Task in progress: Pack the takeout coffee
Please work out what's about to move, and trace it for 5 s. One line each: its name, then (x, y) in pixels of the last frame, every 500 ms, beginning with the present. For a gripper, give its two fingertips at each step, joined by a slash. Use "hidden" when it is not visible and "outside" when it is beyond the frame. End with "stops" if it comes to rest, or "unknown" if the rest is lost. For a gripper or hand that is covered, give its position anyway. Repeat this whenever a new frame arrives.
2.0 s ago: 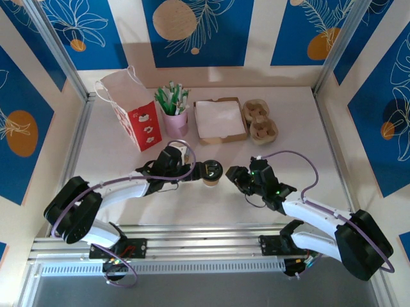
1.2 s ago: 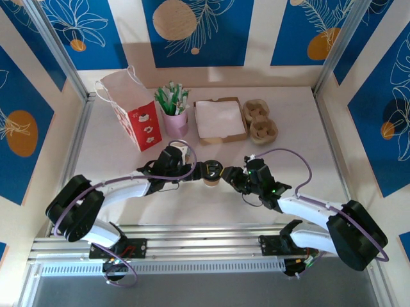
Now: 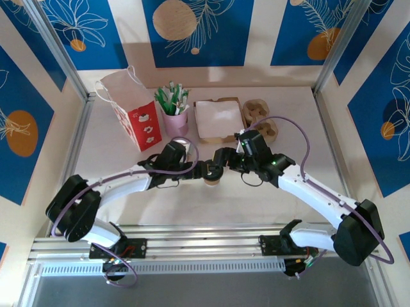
coffee cup with black lid: (212, 173) (213, 172) (215, 171) (216, 169) (216, 169) (216, 169) (217, 169) (218, 168) (242, 165) (281, 155) (296, 157)
robot's left gripper: (190, 172)/(206, 171) (182, 171)/(201, 171) (174, 163)/(194, 164) (130, 152)/(156, 155) (117, 162)/(144, 166) (116, 163)/(143, 167) (117, 162)/(144, 166) stops
robot's right gripper: (216, 157)/(227, 161) (214, 159)/(228, 162) (214, 163)/(229, 164) (204, 168)/(223, 161) (204, 169)/(223, 159) (208, 165)/(228, 156) (208, 168)/(227, 160) (210, 168)/(225, 161) (235, 161)/(251, 158) (281, 149)/(297, 154) (292, 151)/(308, 158)

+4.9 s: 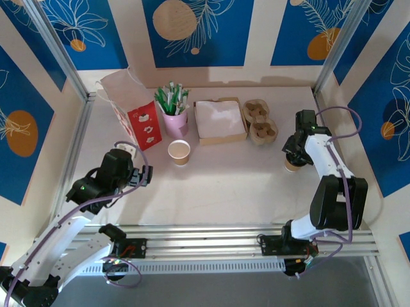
brown pulp cup carrier: (259, 121) (259, 121) (259, 121) (259, 121) (259, 121) (259, 120) (259, 119) (259, 116) (259, 114) (258, 112) (256, 103)
robot's left gripper: (120, 163)/(146, 167) (120, 163)/(146, 167) (120, 163)/(146, 167) (120, 163)/(146, 168) (121, 163)/(147, 167) (120, 163)/(146, 167) (120, 163)/(146, 168) (120, 163)/(146, 168) (120, 163)/(146, 167) (120, 163)/(146, 167) (112, 155)/(140, 156)
robot's right gripper: (292, 151)/(307, 158) (293, 145)/(311, 154) (272, 117)/(286, 121) (267, 127)/(278, 128) (267, 127)/(279, 128) (269, 127)/(278, 128) (270, 128)/(275, 129) (271, 123)/(274, 123) (270, 118)/(271, 118) (267, 117)/(268, 117) (268, 107)/(268, 107)

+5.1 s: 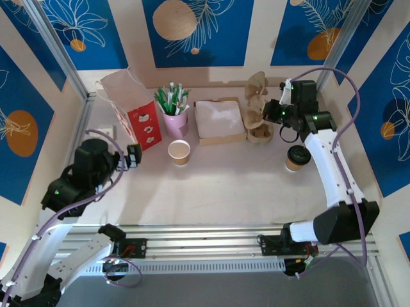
brown pulp cup carrier: (255, 100) (242, 113) (234, 120) (228, 127) (226, 128) (225, 128) (235, 118) (245, 108) (253, 104) (255, 108) (239, 124)
red and white paper bag: (131, 109) (131, 109) (131, 109) (131, 109) (131, 110) (129, 111) (151, 109) (172, 108) (198, 124) (223, 148) (229, 152)
robot's left gripper: (107, 145)/(135, 145) (88, 121)/(112, 108) (93, 106)/(111, 91) (104, 108)/(116, 96) (108, 104)/(113, 99) (108, 100)/(108, 100) (88, 85)/(88, 84) (133, 89)/(133, 89) (186, 114)/(186, 114) (207, 140)/(207, 140) (211, 144)/(211, 144)
robot's right gripper: (265, 109)/(266, 110) (257, 126)/(257, 126) (250, 136)/(250, 136) (247, 140)/(247, 140) (246, 141)/(246, 141) (245, 142)/(245, 142) (249, 139)/(249, 139) (267, 130)/(267, 130) (287, 131)/(287, 131) (274, 134)/(274, 134) (259, 140)/(259, 140)

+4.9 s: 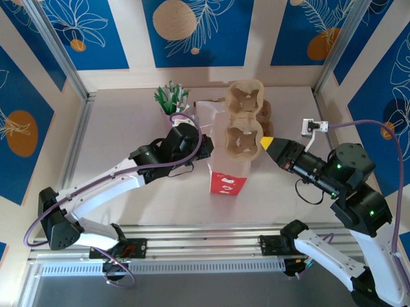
brown pulp cup carrier: (244, 120) (217, 139) (217, 139) (229, 141) (230, 141) (229, 140) (229, 141) (233, 143) (237, 141) (238, 137) (240, 135)
robot's left gripper: (211, 143)/(211, 143) (210, 147)/(210, 147) (208, 148)/(208, 148) (208, 148)/(208, 148) (207, 149)/(211, 148) (203, 147)/(213, 142) (199, 143)/(209, 139) (201, 147)/(211, 143) (201, 151)/(212, 147) (204, 153)/(215, 149) (205, 154)/(216, 150)
robot's right gripper: (262, 139)/(262, 139) (237, 154)/(237, 154) (238, 155)/(238, 155) (244, 154)/(244, 154) (241, 158)/(242, 158) (242, 153)/(242, 154) (243, 155)/(243, 155) (248, 157)/(249, 157) (251, 154)/(251, 154) (252, 150)/(252, 150) (249, 144)/(250, 144)

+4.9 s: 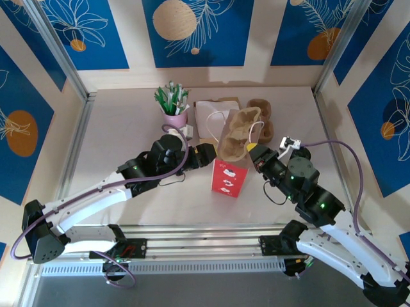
brown pulp cup carrier: (240, 134) (240, 136) (241, 137) (239, 132) (237, 124) (232, 121) (224, 127) (216, 134) (212, 138) (209, 142) (206, 144)
robot's left gripper: (205, 153)/(215, 150) (205, 154)/(215, 151) (205, 154)/(216, 151) (205, 155)/(216, 151) (205, 155)/(216, 152) (196, 150)/(209, 148) (187, 138)/(202, 160) (195, 142)/(201, 172) (202, 131)/(209, 161) (208, 131)/(214, 155) (207, 130)/(214, 151)
robot's right gripper: (249, 145)/(249, 146) (248, 146)/(248, 146) (248, 151)/(248, 152) (250, 150)/(250, 151) (246, 138)/(247, 139) (242, 135)/(242, 135) (240, 140)/(240, 140) (233, 150)/(233, 150) (227, 158)/(227, 157) (224, 163)/(224, 163) (222, 164)/(222, 164)

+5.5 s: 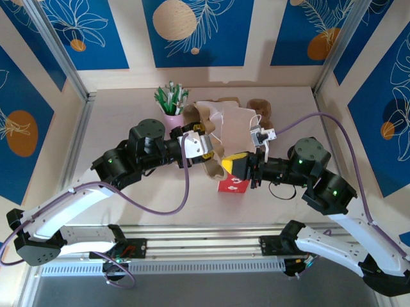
brown pulp cup carrier: (206, 142) (207, 140) (212, 139) (229, 142) (239, 132) (242, 126) (244, 120) (238, 123) (230, 128) (225, 131) (227, 136)
red and white paper bag: (238, 148) (238, 148) (238, 148) (238, 148) (239, 145) (239, 146) (240, 146) (234, 149) (227, 152) (223, 152) (226, 149)
robot's left gripper: (208, 131)/(213, 148) (206, 130)/(212, 145) (210, 131)/(214, 144) (233, 140)/(233, 153) (237, 122)/(237, 134) (237, 122)/(237, 135) (242, 116)/(241, 127) (241, 115)/(240, 126) (226, 119)/(226, 130) (223, 127)/(223, 138) (225, 130)/(227, 142)
robot's right gripper: (223, 162)/(223, 162) (224, 163)/(226, 159) (248, 149)/(253, 146) (267, 142)/(274, 144) (268, 145)/(274, 150) (255, 146)/(263, 151) (256, 151)/(260, 152) (254, 156)/(255, 156) (251, 159)/(251, 159) (246, 162)/(246, 162) (249, 157)/(250, 157)

